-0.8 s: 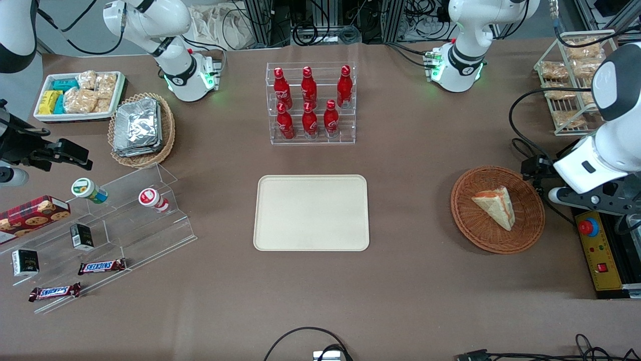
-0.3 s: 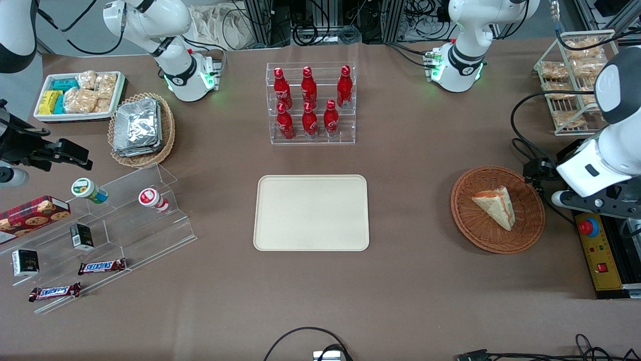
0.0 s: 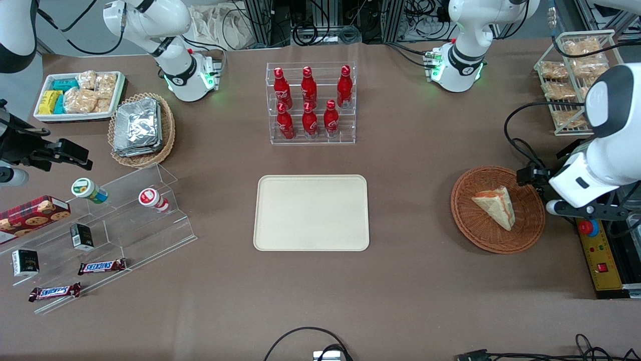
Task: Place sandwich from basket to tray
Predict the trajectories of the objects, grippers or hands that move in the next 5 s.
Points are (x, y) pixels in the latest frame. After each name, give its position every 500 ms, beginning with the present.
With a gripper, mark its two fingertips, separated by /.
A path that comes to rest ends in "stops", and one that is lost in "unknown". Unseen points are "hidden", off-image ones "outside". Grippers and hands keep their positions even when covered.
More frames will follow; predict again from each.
triangular sandwich: (496, 207) (496, 207) (496, 207) (496, 207) (501, 211) (446, 215) (378, 219) hidden hidden hidden hidden
gripper: (521, 183)/(559, 186) (512, 206)/(540, 196) (493, 206)/(513, 190) (492, 208)/(505, 195) (500, 208)/(505, 203) (479, 198)/(486, 195) (380, 196)/(387, 197) (353, 211)/(359, 212) (344, 213)/(361, 214) (359, 224)/(390, 222) (450, 209)/(484, 202)

